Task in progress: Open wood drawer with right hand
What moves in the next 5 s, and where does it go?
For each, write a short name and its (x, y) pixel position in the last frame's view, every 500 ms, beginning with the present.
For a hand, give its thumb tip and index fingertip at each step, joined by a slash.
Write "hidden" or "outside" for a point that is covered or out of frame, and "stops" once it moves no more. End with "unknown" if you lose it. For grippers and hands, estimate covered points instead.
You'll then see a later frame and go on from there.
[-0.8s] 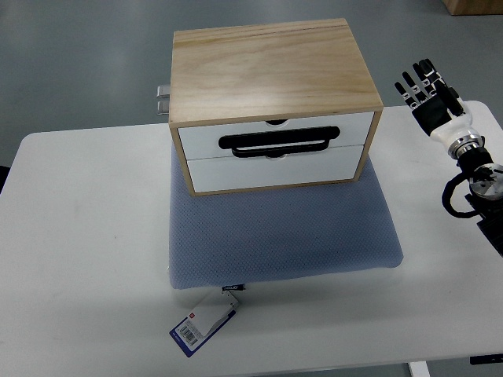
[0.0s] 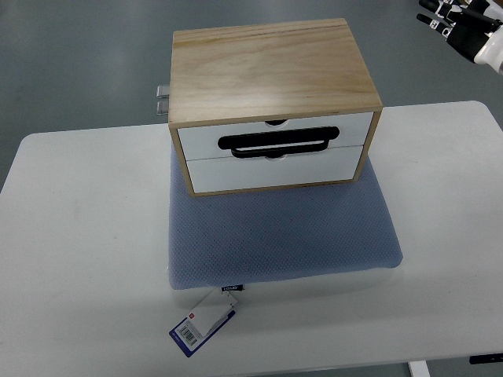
black and white robot hand: (451, 7)/(431, 1) outside (385, 35)/(363, 0) (384, 29)/(354, 0) (349, 34)/(312, 0) (316, 56)/(270, 16) (294, 141)/(234, 94) (303, 183)/(244, 143) (302, 185)/(254, 141) (298, 183)/(254, 140) (299, 186)/(258, 140)

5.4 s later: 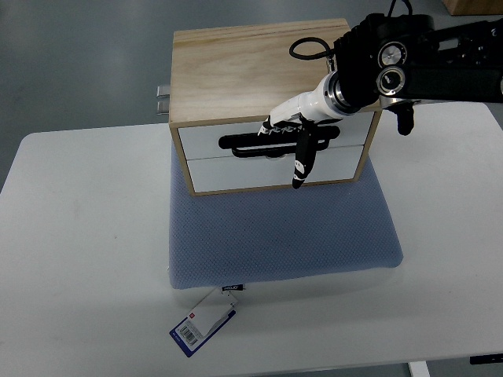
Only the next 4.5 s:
white-fronted wooden drawer with black handle: (277, 137) (278, 142) (279, 148) (281, 153) stops
black and white robot hand: (296, 188)/(258, 141) (307, 198)/(266, 155) (319, 207)/(274, 168) (329, 215)/(279, 179) (336, 221)/(283, 185) (342, 189)/(296, 153) (344, 98)/(317, 68) (356, 23)/(344, 0) (405, 10)/(396, 0) (437, 2)/(429, 0)

